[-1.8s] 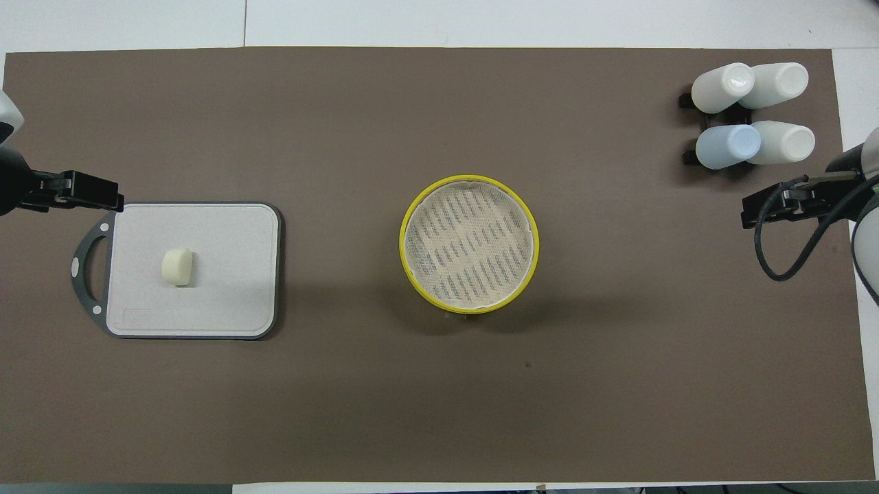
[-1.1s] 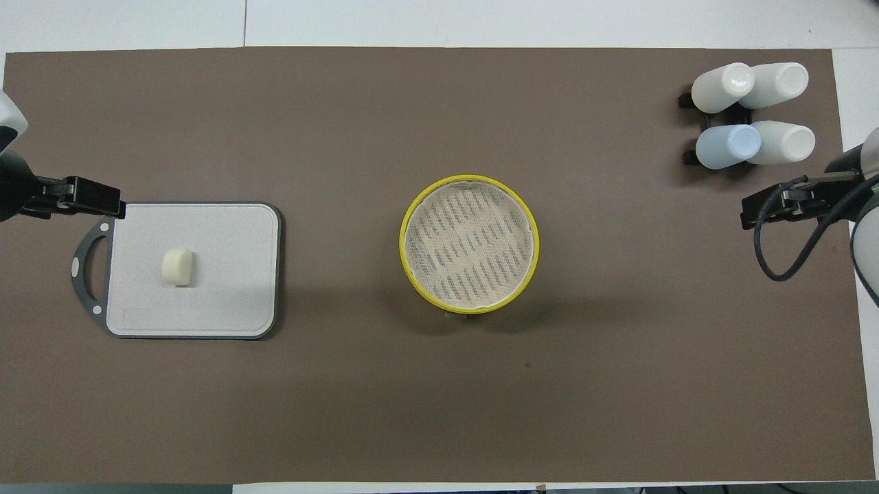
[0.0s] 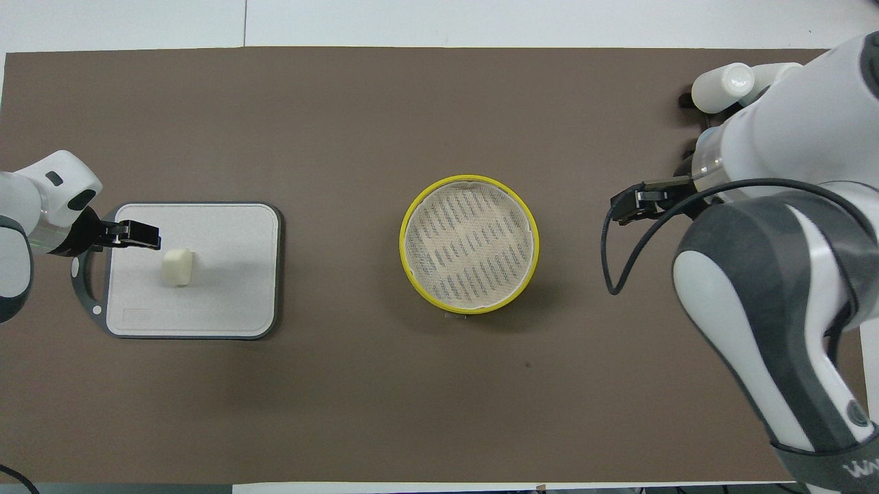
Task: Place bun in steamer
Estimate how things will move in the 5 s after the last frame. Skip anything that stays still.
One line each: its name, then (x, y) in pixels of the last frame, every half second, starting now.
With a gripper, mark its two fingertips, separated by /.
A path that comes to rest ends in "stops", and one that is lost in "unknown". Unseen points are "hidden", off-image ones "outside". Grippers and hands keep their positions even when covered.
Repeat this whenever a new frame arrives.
small white bun: (177, 266) (177, 266) (177, 266) (177, 266) (177, 266) (177, 266) (169, 257) (180, 242) (259, 221) hidden hidden
yellow-rimmed woven steamer lid: (470, 244) (470, 244) (470, 244) (470, 244) (470, 244) (470, 244) (474, 242) hidden (680, 162) (715, 157) (749, 154)
robot's left gripper: (153, 241)/(98, 244) (181, 254)/(131, 258) (196, 262)/(147, 265) (195, 262)/(155, 265) (195, 264)/(156, 266) (190, 265)/(164, 266) (184, 258)/(163, 259) (183, 237)/(159, 240) (270, 210)/(244, 217) (393, 207)/(367, 215) (467, 227)/(445, 234)
robot's right gripper: (693, 212)/(626, 217) (547, 221)/(485, 221) (470, 219)/(413, 215) (428, 236)/(372, 230) (429, 237)/(376, 232) (410, 248)/(389, 246) (406, 246)/(401, 245) (437, 200)/(431, 200) (578, 170)/(571, 171) (674, 163)/(668, 164) (675, 167)/(668, 168)

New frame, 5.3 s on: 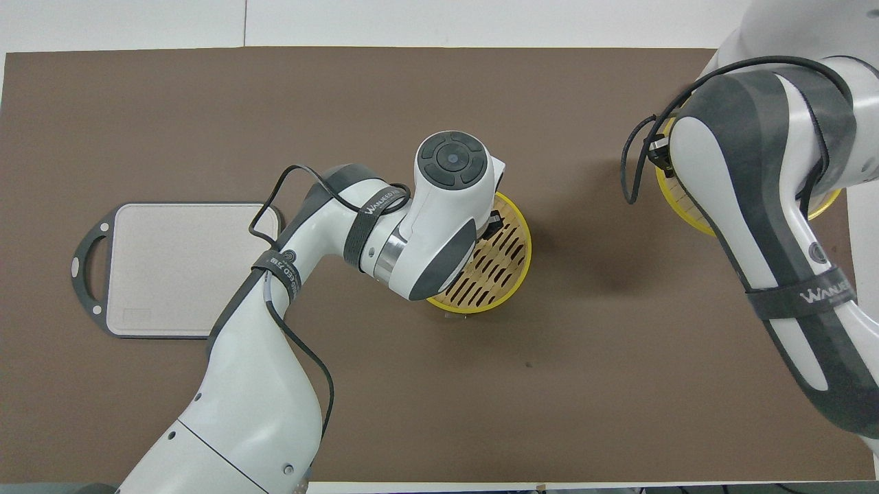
yellow-rimmed woven steamer lid: (749, 156) (746, 155) (742, 150) (740, 147) (739, 144) hidden hidden (493, 238) (475, 240) (468, 241) (468, 243)
robot's left gripper: (469, 240)/(448, 247) (475, 246)/(455, 253) (477, 254)/(453, 262) (476, 231)/(430, 253) (338, 155)/(289, 191) (237, 173)/(179, 199) (168, 188)/(102, 200) (164, 195)/(98, 204) (147, 202)/(81, 213) (140, 208)/(72, 220) (144, 233)/(75, 243)
robot's right gripper: (674, 170)/(668, 171) (674, 170)/(668, 171) (672, 163)/(666, 164) (670, 159)/(664, 160) (659, 153)/(653, 154) (546, 171)/(540, 171) (460, 218)/(454, 217) (425, 224)/(420, 223) (403, 226)/(398, 224) stops

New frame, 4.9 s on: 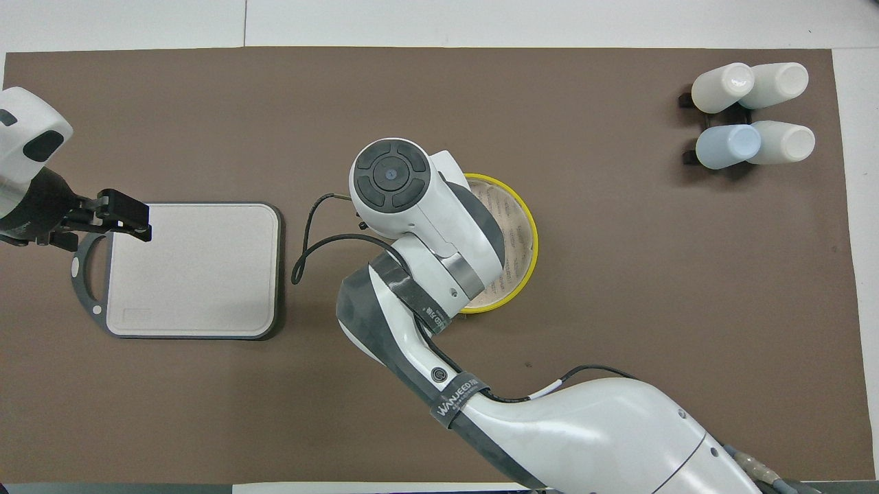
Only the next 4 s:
robot's left gripper: (144, 232)/(74, 242) (141, 230)/(71, 236) (139, 218)/(70, 225) (140, 218)/(70, 225) (141, 217)/(72, 224) (142, 218)/(73, 224) (147, 219)/(78, 223) stops
robot's right gripper: (407, 227)/(401, 226) (406, 229)/(401, 227) (411, 233)/(394, 229) (434, 224)/(381, 212) (558, 182)/(496, 190) (702, 181)/(636, 198) (780, 221)/(711, 233) (798, 216)/(729, 224) (811, 218)/(741, 224)

